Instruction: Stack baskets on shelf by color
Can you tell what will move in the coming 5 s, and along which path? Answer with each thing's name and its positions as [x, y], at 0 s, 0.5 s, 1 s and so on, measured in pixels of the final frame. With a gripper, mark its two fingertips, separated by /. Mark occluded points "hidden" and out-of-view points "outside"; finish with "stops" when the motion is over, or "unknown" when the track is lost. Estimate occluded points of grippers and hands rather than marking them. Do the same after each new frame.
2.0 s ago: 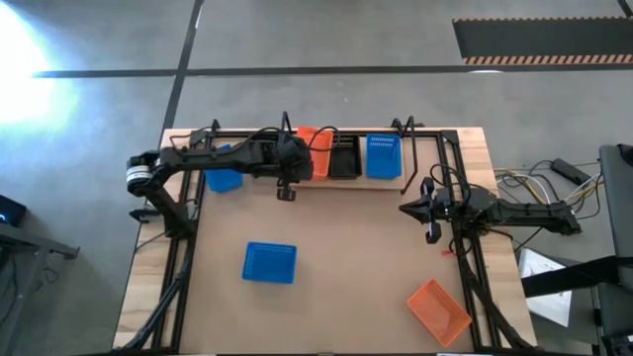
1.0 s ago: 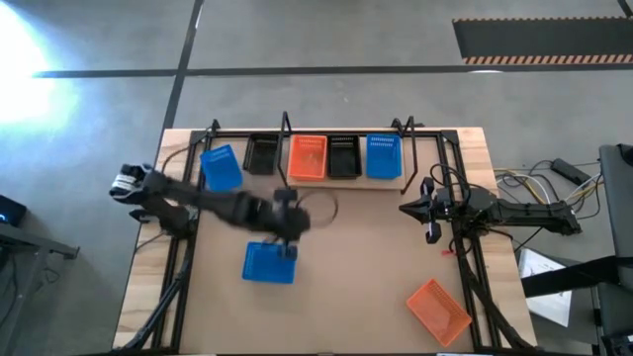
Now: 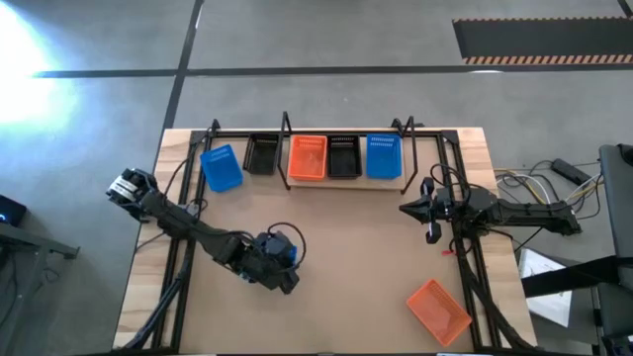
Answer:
blue plastic basket: [269, 262] [269, 262] [282, 257] [321, 255] [345, 260] [349, 259] [352, 241] stops
robot's left gripper: [295, 260]/[299, 266] [294, 259]/[301, 267] [294, 259]/[300, 266] [337, 279]/[337, 279] [359, 291]/[359, 291] [360, 288]/[360, 288] [365, 258]/[365, 258] [364, 258]/[364, 258] [361, 258]/[361, 258] [362, 258]/[362, 258] [360, 251]/[361, 264]
robot's right gripper: [400, 209]/[400, 209] [400, 209]/[400, 209] [400, 209]/[400, 209] [400, 209]/[400, 209] [400, 209]/[400, 209] [402, 205]/[402, 204] [389, 237]/[389, 237] [369, 261]/[366, 250] [362, 264]/[360, 256] [359, 261]/[359, 259] [364, 261]/[364, 261]

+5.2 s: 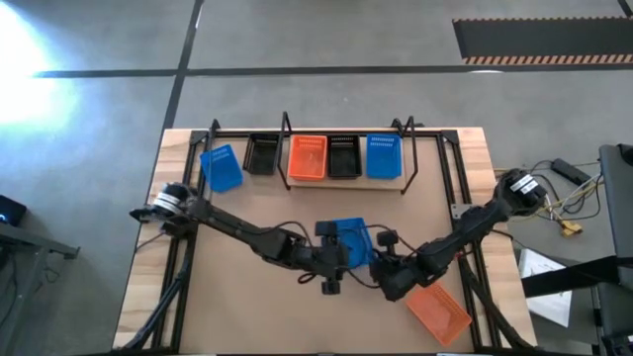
blue plastic basket: [352, 243] [365, 203] [377, 166] [386, 147] [385, 152] stops
orange plastic basket: [438, 312] [438, 312] [438, 312] [438, 312] [438, 312] [438, 312] [438, 312] [438, 312] [438, 312] [412, 293] [360, 272]
robot's left gripper: [352, 248]/[353, 264] [329, 243]/[333, 258] [321, 241]/[327, 255] [319, 243]/[325, 257] [319, 243]/[325, 257] [319, 243]/[325, 257] [319, 243]/[325, 258] [319, 244]/[325, 259] [319, 244]/[325, 259] [319, 254]/[324, 269] [301, 276]/[304, 291]
robot's right gripper: [369, 265]/[369, 265] [387, 243]/[387, 243] [397, 190]/[397, 190] [399, 165]/[399, 165] [397, 169]/[397, 169] [394, 171]/[395, 162] [394, 229]/[393, 217] [434, 318]/[430, 305] [457, 350]/[450, 335] [424, 324]/[424, 324] [343, 284]/[343, 284]

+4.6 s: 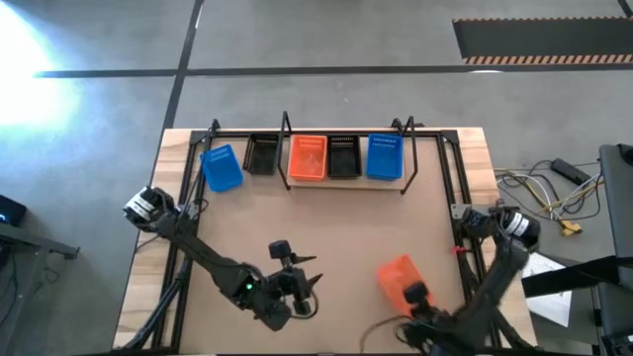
orange plastic basket: [405, 288] [349, 268] [327, 261] [328, 267] [330, 275] [329, 277] [328, 280] [328, 282] [332, 281] [332, 277] [330, 273]
robot's left gripper: [316, 257]/[322, 272] [298, 280]/[300, 295] [304, 270]/[298, 281] [306, 251]/[298, 262] [309, 262]/[304, 267] [310, 250]/[302, 256] [312, 264]/[303, 268] [312, 271]/[311, 272] [314, 277]/[314, 277] stops
robot's right gripper: [409, 315]/[409, 315] [335, 280]/[335, 280] [333, 282]/[333, 282] [337, 290]/[337, 290] [341, 299]/[341, 299] [341, 297]/[341, 297] [342, 297]/[342, 297] [343, 296]/[341, 293] [361, 296]/[354, 286] [367, 287]/[364, 277] [358, 275]/[354, 263]

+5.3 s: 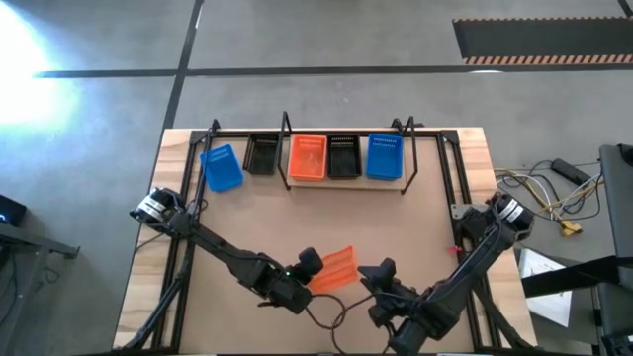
orange plastic basket: [329, 271] [322, 223] [311, 140] [309, 143] [307, 145] [305, 149] [303, 153] [301, 157] [300, 161] [302, 161] [306, 158]
robot's left gripper: [312, 277]/[312, 277] [307, 241]/[307, 242] [302, 167]/[302, 167] [298, 166]/[298, 166] [297, 165]/[297, 165] [297, 165]/[296, 170] [300, 173]/[300, 174] [317, 172]/[317, 175] [318, 171]/[318, 174] [314, 169]/[317, 180] [314, 172]/[314, 173]
robot's right gripper: [361, 278]/[359, 266] [366, 279]/[367, 266] [371, 289]/[373, 275] stops

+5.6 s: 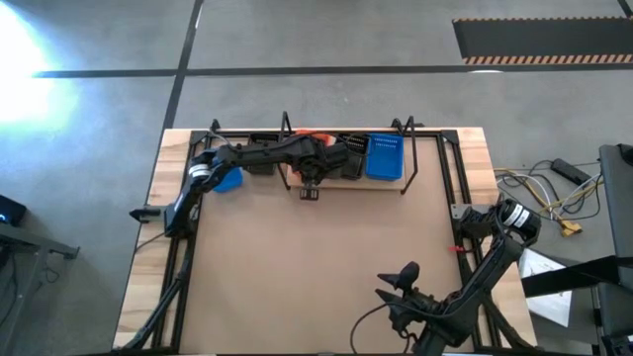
robot's left gripper: [313, 172]/[313, 174] [317, 163]/[316, 173] [345, 171]/[343, 180] [346, 168]/[345, 175] [344, 173]/[344, 175] [345, 174]/[345, 175] [336, 167]/[336, 175] [289, 186]/[290, 196] [232, 203]/[237, 210] [226, 181]/[233, 187] [226, 184]/[232, 189]
robot's right gripper: [376, 290]/[378, 277] [383, 300]/[385, 285] [385, 302]/[387, 287] stops

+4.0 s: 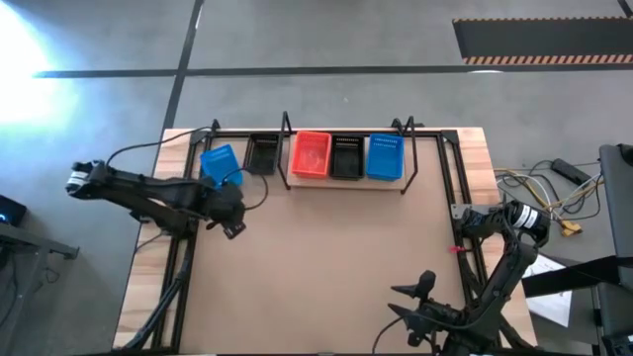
blue plastic basket: [222, 168] [221, 168] [220, 168] [239, 223] [305, 256] [368, 254] [372, 255] [373, 255] [372, 257] [383, 234] [391, 151]
robot's left gripper: [232, 203]/[237, 210] [226, 181]/[233, 187] [226, 184]/[232, 189] [251, 238]/[251, 238] [309, 280]/[309, 280] [369, 281]/[369, 281] [370, 275]/[371, 280] [371, 275]/[372, 281] [371, 272]/[372, 279] [322, 257]/[325, 264] [313, 265]/[315, 271]
robot's right gripper: [389, 305]/[391, 290] [387, 302]/[391, 287] [387, 303]/[390, 288] [387, 306]/[390, 290] [400, 324]/[400, 307] [412, 319]/[413, 302] [396, 300]/[398, 284] [376, 286]/[376, 272] [378, 283]/[378, 283] [397, 260]/[397, 260] [400, 176]/[400, 176]

